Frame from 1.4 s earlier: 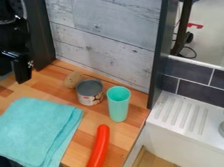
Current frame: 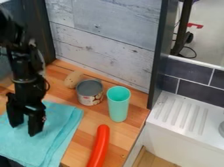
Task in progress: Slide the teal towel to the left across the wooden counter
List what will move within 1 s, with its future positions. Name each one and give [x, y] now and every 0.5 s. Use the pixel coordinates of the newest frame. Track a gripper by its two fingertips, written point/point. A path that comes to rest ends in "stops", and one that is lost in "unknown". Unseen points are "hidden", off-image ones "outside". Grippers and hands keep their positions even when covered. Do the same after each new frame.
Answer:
teal towel: [36, 132] [23, 119] [15, 96]
black robot gripper: [16, 125]/[35, 134] [5, 116]/[25, 122] [0, 95]/[18, 98]

